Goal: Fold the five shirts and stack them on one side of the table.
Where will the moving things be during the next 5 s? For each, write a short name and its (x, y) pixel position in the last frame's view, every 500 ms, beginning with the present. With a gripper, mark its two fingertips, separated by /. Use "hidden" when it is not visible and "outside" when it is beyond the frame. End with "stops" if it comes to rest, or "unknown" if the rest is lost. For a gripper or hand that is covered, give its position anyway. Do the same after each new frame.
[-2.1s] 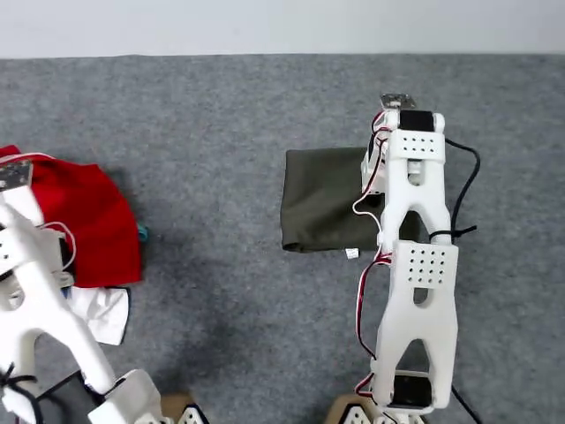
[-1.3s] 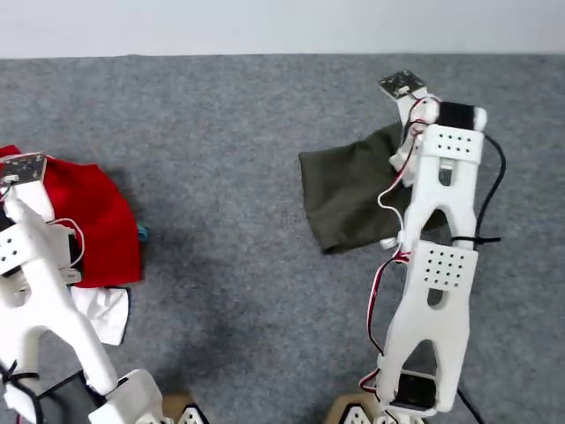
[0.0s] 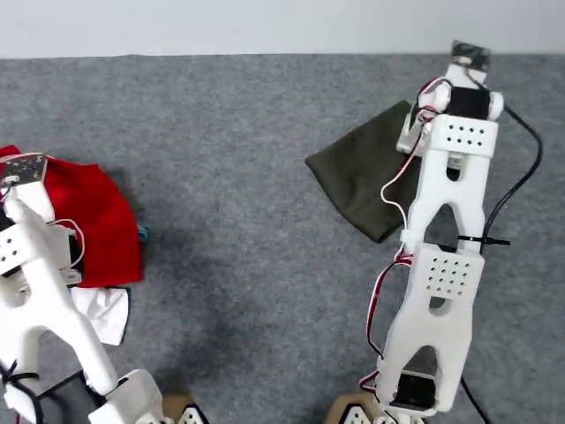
folded dark green shirt: (390, 170) (391, 171) (409, 175) (427, 179) (449, 186) (516, 237) (521, 240) stops
left gripper: (73, 263)/(53, 261) (73, 263)/(53, 261) (73, 263)/(53, 261) (73, 263)/(53, 261) (73, 263)/(53, 261) (73, 263)/(53, 261) (81, 262)/(62, 260) (87, 261)/(69, 259) (87, 261)/(69, 259) (87, 261)/(69, 259) (85, 256)/(66, 254)
right gripper: (413, 157)/(439, 163) (386, 159)/(407, 172) (407, 165)/(427, 176) (427, 171)/(447, 179) (451, 180)/(471, 185) (536, 230)/(552, 237) (544, 226)/(560, 234) (542, 219)/(559, 227) (533, 213)/(551, 221) (523, 206)/(543, 214) (516, 205)/(537, 212)

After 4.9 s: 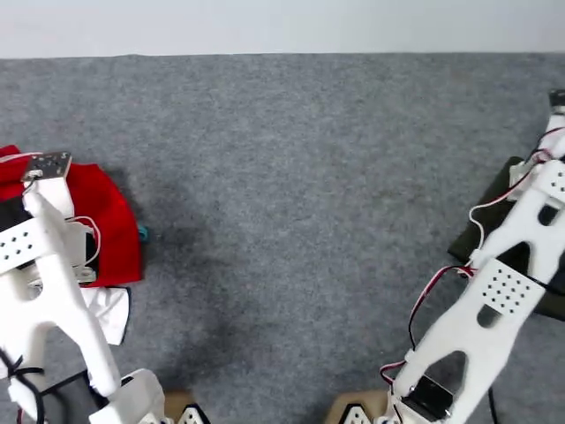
red shirt: (71, 216) (71, 216) (71, 216) (71, 216) (66, 212) (65, 179) (221, 198) (254, 212) (251, 216) stops
left gripper: (87, 261)/(69, 259) (77, 244)/(56, 241) outside outside outside outside (181, 144)/(173, 139) (176, 166)/(156, 158) (114, 185)/(83, 177) (48, 200)/(17, 195) (46, 203)/(16, 198)
right gripper: (516, 201)/(538, 209) (513, 213)/(535, 221) (501, 236)/(523, 242) (484, 265)/(505, 271) (473, 283)/(494, 288) (473, 283)/(494, 288) (473, 283)/(494, 288) (403, 267)/(422, 260) (317, 263)/(330, 242) (249, 315)/(251, 289) (237, 320)/(243, 301)

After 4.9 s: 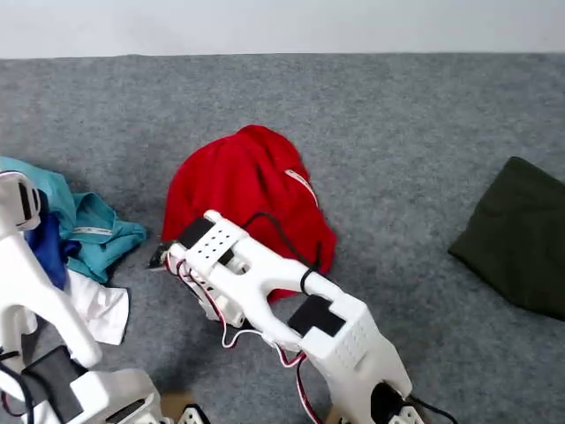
red shirt: (251, 216) (249, 212) (249, 192) (276, 186) (307, 198) (305, 194) (356, 200) (362, 207) (362, 203) (360, 191) (351, 208)
left gripper: (46, 203)/(16, 198) (48, 202)/(18, 197) (78, 203)/(49, 194) (185, 226)/(158, 204) (247, 258)/(221, 231) (229, 228)/(220, 218) (216, 190)/(204, 177) (284, 262)/(268, 240) (292, 284)/(278, 263) (262, 227)/(255, 219) (200, 189)/(192, 181)
right gripper: (237, 325)/(243, 302) (244, 288)/(250, 281) (302, 207)/(309, 200) (418, 173)/(425, 166) (477, 173)/(484, 166) (466, 165)/(473, 158) (502, 142)/(511, 136) (479, 124)/(489, 119) (480, 121)/(490, 116) (498, 124)/(508, 119) (510, 150)/(521, 144)

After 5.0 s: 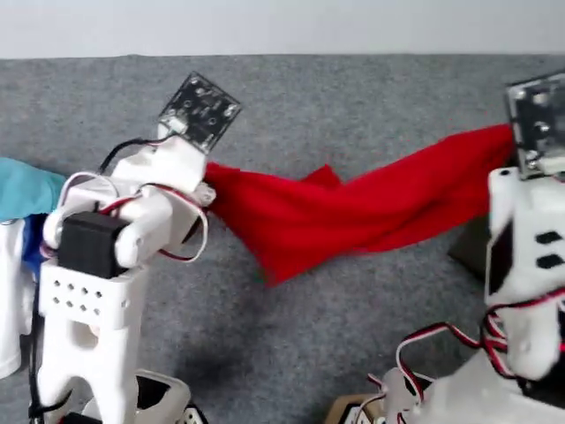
red shirt: (351, 208) (295, 217) (288, 220) (287, 221) (287, 221) (287, 219) (301, 209) (314, 188) (326, 164) (315, 198) (294, 257)
left gripper: (200, 189)/(192, 181) (198, 230)/(189, 222) (229, 205)/(207, 186) (263, 267)/(245, 244) (274, 292)/(261, 271) (278, 278)/(270, 268) (251, 221)/(244, 213) (204, 153)/(196, 147) (154, 85)/(144, 81) (97, 103)/(88, 92) (66, 161)/(57, 143)
right gripper: (510, 150)/(521, 144) (411, 152)/(420, 146) (405, 156)/(414, 150) (418, 157)/(426, 150) (421, 156)/(429, 150) (421, 156)/(429, 150) (432, 146)/(440, 140) (472, 114)/(482, 108) (518, 77)/(531, 73) (543, 126)/(556, 122) (526, 200)/(537, 194)

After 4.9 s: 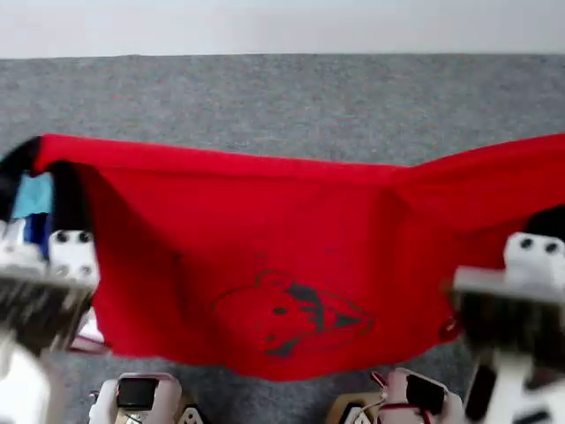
red shirt: (294, 256) (294, 258) (287, 208) (288, 205) (289, 203) (292, 217) (291, 228) (291, 230) (291, 231) (291, 227) (290, 223)
left gripper: (49, 163)/(40, 141) (137, 157)/(125, 148) (172, 92)/(162, 86) (169, 112)/(160, 106) (166, 132)/(157, 126) (163, 181)/(155, 174) (159, 209)/(148, 200) (147, 237)/(129, 208) (132, 221)/(117, 193) (119, 196)/(102, 171) (105, 171)/(87, 150)
right gripper: (552, 212)/(563, 207) (424, 150)/(433, 141) (397, 88)/(407, 80) (395, 103)/(404, 95) (392, 117)/(401, 110) (387, 177)/(396, 170) (378, 252)/(387, 245) (380, 269)/(392, 258) (380, 231)/(395, 217) (382, 208)/(399, 196) (385, 184)/(402, 174)

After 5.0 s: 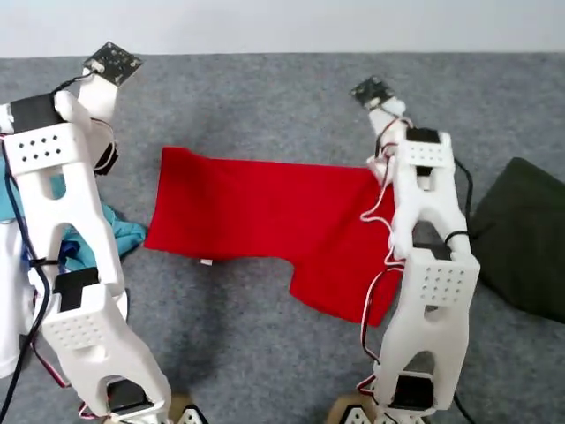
red shirt: (290, 223) (290, 223) (290, 223) (290, 223) (290, 223) (290, 223) (290, 223) (290, 223) (289, 220) (283, 208) (283, 208)
left gripper: (105, 171)/(87, 150) (143, 184)/(124, 163) (180, 197)/(162, 177) (181, 183)/(165, 164) (244, 207)/(231, 186) (331, 263)/(324, 242) (360, 330)/(360, 304) (350, 320)/(348, 301) (358, 296)/(356, 288) (355, 233)/(350, 226) (344, 220)/(340, 213)
right gripper: (385, 184)/(402, 174) (372, 183)/(389, 173) (359, 182)/(377, 171) (364, 173)/(383, 162) (429, 143)/(450, 134) (521, 148)/(546, 141) (560, 201)/(563, 196) (558, 217)/(563, 212) stops

